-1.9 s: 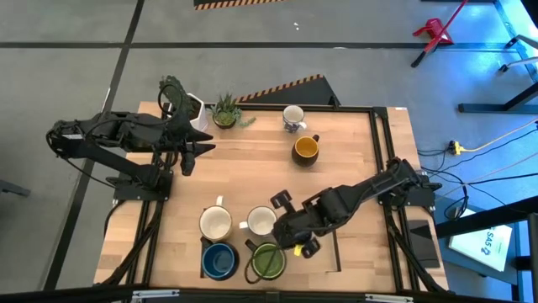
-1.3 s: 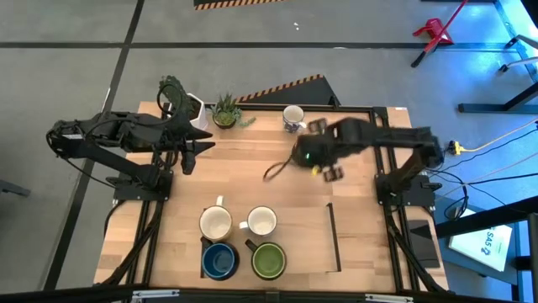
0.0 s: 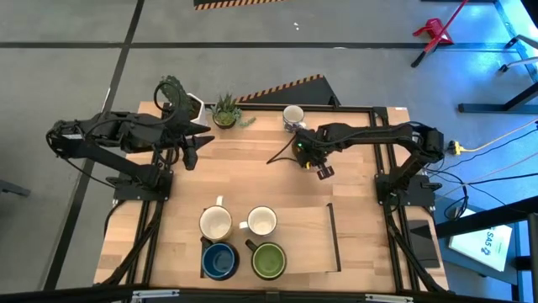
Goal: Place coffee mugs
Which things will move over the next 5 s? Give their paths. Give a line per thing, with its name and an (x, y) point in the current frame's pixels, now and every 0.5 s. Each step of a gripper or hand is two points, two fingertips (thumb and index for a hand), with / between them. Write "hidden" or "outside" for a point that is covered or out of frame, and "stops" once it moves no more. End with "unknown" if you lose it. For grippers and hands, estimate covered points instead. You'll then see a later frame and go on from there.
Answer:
black mug with yellow interior: (305, 151) (310, 151) (331, 219) (329, 252) (324, 255) (318, 248) (319, 253) (320, 258) (313, 256) stops
robot's right gripper: (310, 160)/(310, 159) (319, 166)/(319, 165) (346, 232)/(346, 232) (346, 263)/(346, 263) (344, 266)/(344, 266) (336, 262)/(336, 262) (340, 267)/(340, 267) (338, 270)/(335, 267) (330, 264)/(323, 259) (328, 264)/(321, 257) (315, 230)/(310, 224)

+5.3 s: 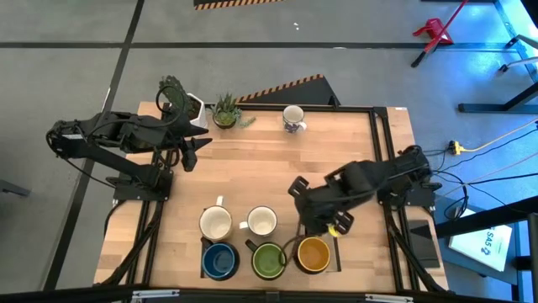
robot's right gripper: (309, 215)/(306, 213) (306, 217)/(306, 217) (304, 222)/(304, 222) (309, 222)/(309, 222) (307, 227)/(307, 227) (311, 228)/(311, 228) (310, 227)/(310, 227) (311, 228)/(311, 228) (305, 224)/(305, 224) (339, 274)/(339, 274) (328, 273)/(328, 273)

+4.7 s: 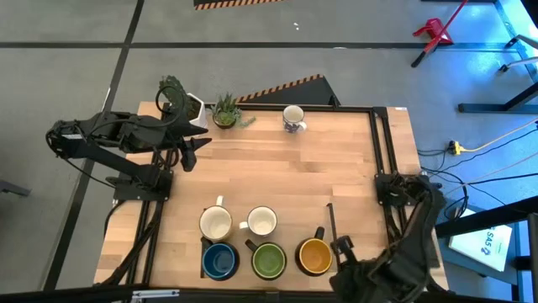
robot's left gripper: (209, 131)/(212, 139) (209, 131)/(212, 139) (209, 132)/(212, 139) (209, 131)/(212, 139) (208, 131)/(212, 138) (209, 129)/(213, 136) (208, 125)/(212, 132) (203, 112)/(209, 118) (202, 109)/(208, 115) (236, 102)/(242, 108) (284, 100)/(287, 106)
robot's right gripper: (339, 275)/(339, 275) (322, 269)/(322, 269) (317, 235)/(317, 235) (316, 217)/(316, 217) (321, 228)/(321, 228) (309, 174)/(309, 172) (332, 110)/(327, 101) (325, 97)/(324, 90) (318, 118)/(313, 113) (323, 128)/(319, 122) (331, 124)/(327, 117)

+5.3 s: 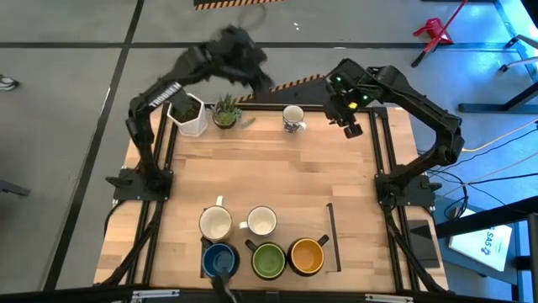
hand on the right: outside outside (363, 300)/(368, 290) (364, 298)/(367, 289) (365, 296)/(365, 286) (367, 295)/(364, 284) outside outside outside (335, 300)/(338, 290) (331, 300)/(334, 290)
robot's left gripper: (271, 81)/(275, 87) (233, 46)/(233, 46) (261, 64)/(261, 64) (248, 52)/(248, 52) (242, 47)/(242, 47) (241, 43)/(241, 43) (240, 47)/(240, 47) stops
robot's right gripper: (330, 123)/(327, 116) (328, 122)/(326, 114) (322, 116)/(319, 108) (333, 112)/(328, 107) (337, 101)/(332, 97) (324, 92)/(323, 85) (315, 109)/(313, 98) (311, 117)/(307, 105) (317, 128)/(311, 118) (308, 130)/(301, 119) (305, 130)/(299, 119)

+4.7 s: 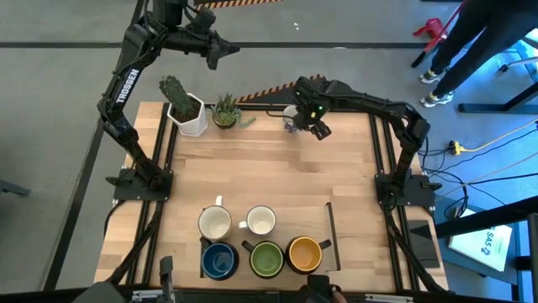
white mug with blue pattern: (293, 120) (293, 120) (295, 120) (297, 120) (298, 120) hidden hidden hidden hidden (310, 148) (313, 170)
robot's left gripper: (239, 49)/(239, 49) (239, 49)/(239, 49) (239, 49)/(239, 49) (238, 48)/(238, 48) (238, 48)/(238, 48) (238, 48)/(238, 48) (238, 49)/(238, 49) (237, 52)/(237, 52) (238, 52)/(238, 52) (238, 53)/(238, 53) (244, 65)/(244, 65)
robot's right gripper: (307, 130)/(300, 119) (304, 128)/(299, 117) (305, 130)/(301, 123) (305, 127)/(303, 124) (306, 125)/(306, 125) (315, 142)/(315, 142) (309, 153)/(307, 151) (304, 157)/(300, 151) (302, 154)/(301, 154) (322, 154)/(322, 154) (330, 173)/(330, 173)

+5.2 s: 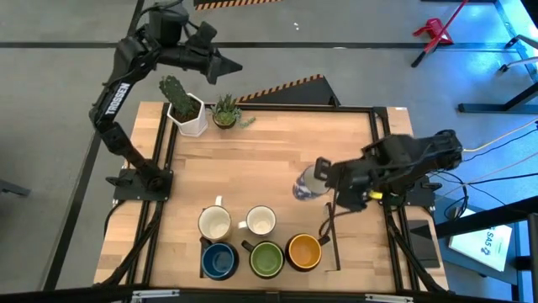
white mug with blue pattern: (311, 183) (306, 205) (309, 214) stops
robot's left gripper: (242, 68)/(242, 68) (231, 76)/(231, 76) (222, 89)/(222, 89) (221, 89)/(221, 89) (221, 93)/(221, 93) (196, 115)/(196, 115) (185, 138)/(185, 138) (191, 161)/(191, 161) (193, 175)/(193, 175) (209, 184)/(209, 184) (212, 176)/(212, 176)
robot's right gripper: (328, 184)/(328, 184) (321, 204)/(321, 204) (325, 215)/(325, 215) (324, 216)/(324, 215) (327, 216)/(320, 214) (328, 179)/(322, 171) (403, 126)/(405, 113) (377, 152)/(379, 141) (349, 165)/(352, 156) (343, 164)/(347, 156) (344, 163)/(347, 156)

